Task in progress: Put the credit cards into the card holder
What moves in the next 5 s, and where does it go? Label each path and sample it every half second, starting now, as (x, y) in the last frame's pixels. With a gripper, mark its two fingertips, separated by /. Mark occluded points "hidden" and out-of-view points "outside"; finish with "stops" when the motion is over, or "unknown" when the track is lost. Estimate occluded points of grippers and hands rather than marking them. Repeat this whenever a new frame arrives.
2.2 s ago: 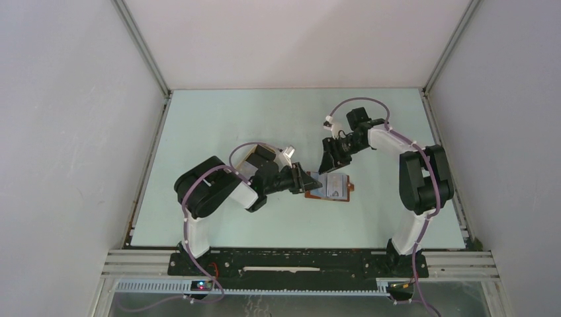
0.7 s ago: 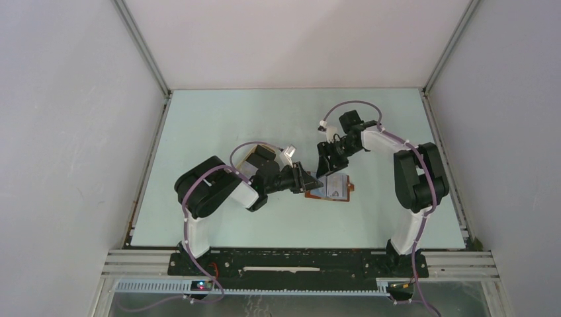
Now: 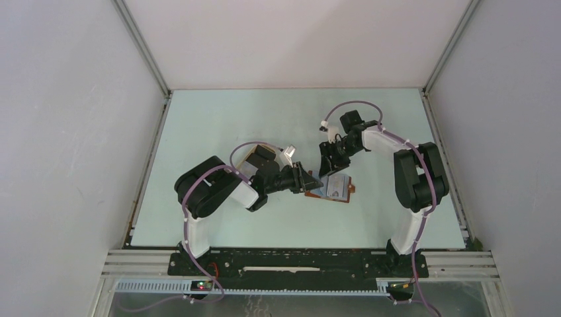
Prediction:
robot's left gripper: (319, 184)/(323, 184) (317, 184)/(320, 184) (322, 192)/(326, 192) (321, 195)/(325, 195) (322, 195)/(326, 194) (323, 197)/(327, 196) (324, 193)/(328, 192) (322, 192)/(327, 191) (325, 189)/(330, 188) (330, 189)/(335, 188) (333, 190)/(339, 190)
robot's right gripper: (321, 176)/(328, 174) (322, 176)/(329, 174) (322, 176)/(329, 174) (322, 176)/(329, 174) (322, 176)/(329, 174) (322, 176)/(329, 174) (322, 175)/(329, 174) (322, 175)/(330, 174) (325, 172)/(334, 171) (329, 168)/(336, 169) (335, 165)/(342, 166)

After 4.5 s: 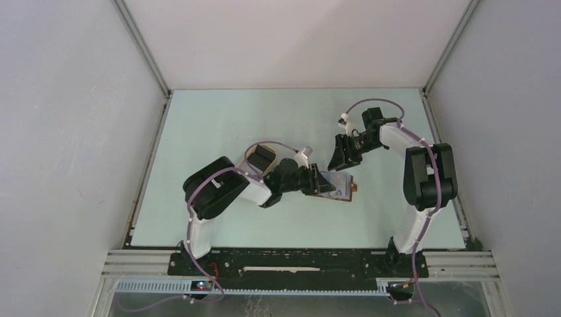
robot's left gripper: (330, 189)/(335, 188) (333, 190)/(339, 190) (335, 188)/(342, 188) (337, 189)/(344, 189) (341, 187)/(346, 187) (338, 189)/(343, 189) (318, 183)/(324, 186) (272, 158)/(290, 165) (250, 164)/(259, 162) (246, 161)/(261, 157) (241, 158)/(260, 150)
robot's right gripper: (329, 168)/(336, 169) (335, 165)/(342, 166) (336, 164)/(343, 164) (337, 162)/(343, 162) (340, 164)/(341, 164) (340, 177)/(340, 177) (339, 173)/(339, 173) (332, 163)/(341, 145) (318, 173)/(324, 160) stops

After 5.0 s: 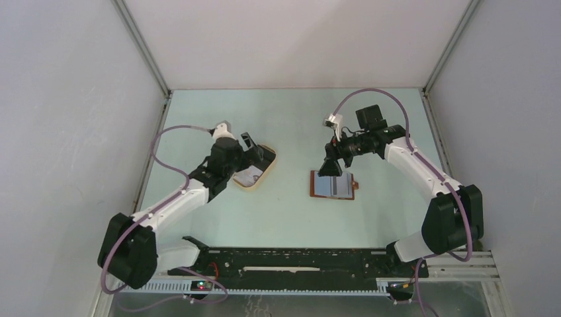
robot's left gripper: (241, 159)/(261, 151) (241, 170)/(257, 159) (244, 171)/(260, 162) (242, 174)/(258, 165) (240, 178)/(254, 170) (242, 178)/(246, 175) (242, 168)/(250, 165) (223, 185)/(241, 178) (229, 182)/(244, 176) stops
robot's right gripper: (319, 174)/(325, 161) (319, 174)/(325, 161) (319, 173)/(326, 161) (320, 173)/(326, 160) (320, 173)/(326, 160) (320, 173)/(326, 160) (316, 175)/(322, 161) (268, 155)/(275, 139) (257, 155)/(266, 143) (260, 157)/(269, 147) (261, 159)/(267, 152)

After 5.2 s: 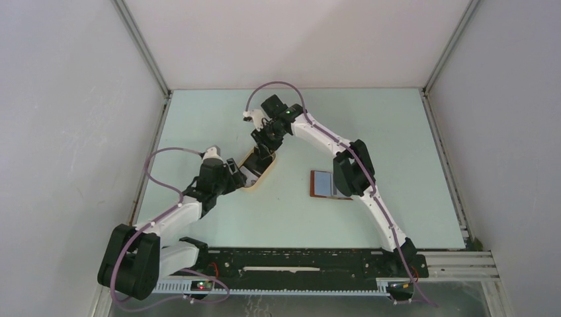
robot's right gripper: (263, 157)/(266, 154) (265, 150)/(265, 150) (261, 143)/(261, 143) (260, 155)/(260, 155) (269, 146)/(269, 146) (268, 150)/(268, 150) (264, 154)/(266, 153) stops

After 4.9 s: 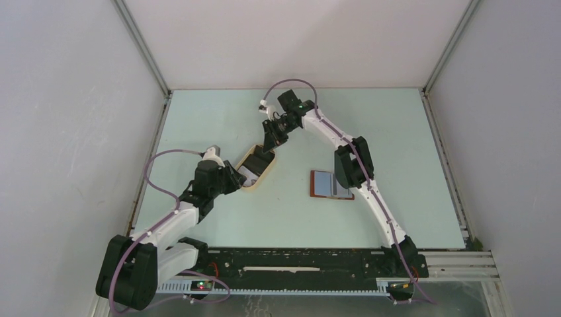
beige oval tray: (255, 167) (255, 167) (255, 167) (255, 167) (255, 167) (255, 167) (259, 173) (260, 176) stops
black credit card: (264, 154) (263, 154) (265, 151) (263, 155) (263, 155) (262, 156) (270, 161) (272, 164) (272, 166) (271, 164) (269, 161)
robot's left gripper: (240, 180)/(245, 178) (240, 180)/(245, 178) (240, 179)/(244, 177) (240, 179)/(245, 177) (240, 178)/(245, 177) (240, 177)/(245, 176) (241, 175)/(245, 173) (246, 179)/(250, 178) (249, 178)/(252, 177) (249, 177)/(252, 176) (251, 178)/(257, 175)
robot's right gripper: (263, 153)/(265, 152) (261, 155)/(261, 155) (266, 150)/(266, 150) (263, 150)/(263, 150) (263, 151)/(264, 150) (260, 157)/(261, 156) (267, 161)/(267, 161) (274, 169)/(274, 169) (270, 168)/(270, 168) (273, 163)/(273, 163) (269, 159)/(269, 159)

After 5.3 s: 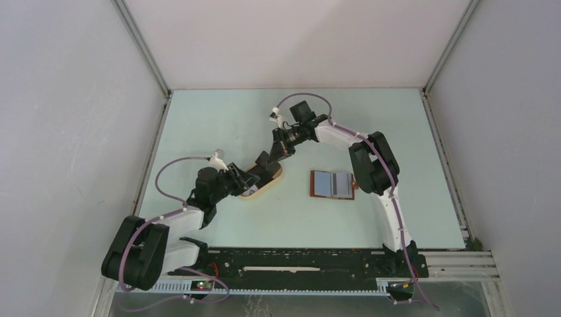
orange credit card: hidden hidden hidden hidden hidden hidden (273, 163) (274, 163) (276, 162) (280, 159) (282, 156)
robot's left gripper: (254, 180)/(258, 177) (258, 175)/(260, 173) (260, 174)/(262, 173) (262, 172)/(264, 171) (256, 163)/(259, 161) (247, 171)/(251, 170) (246, 173)/(250, 172) (246, 173)/(250, 172) (246, 173)/(249, 172) (246, 173)/(250, 172) (244, 167)/(251, 166)
robot's right gripper: (268, 162)/(268, 162) (268, 163)/(268, 163) (267, 166)/(267, 166) (266, 169)/(267, 169) (267, 160)/(267, 160) (270, 162)/(270, 162) (270, 163)/(270, 163) (271, 162)/(272, 162) (273, 160)/(274, 160) (275, 158)/(275, 158) (283, 148)/(283, 148)

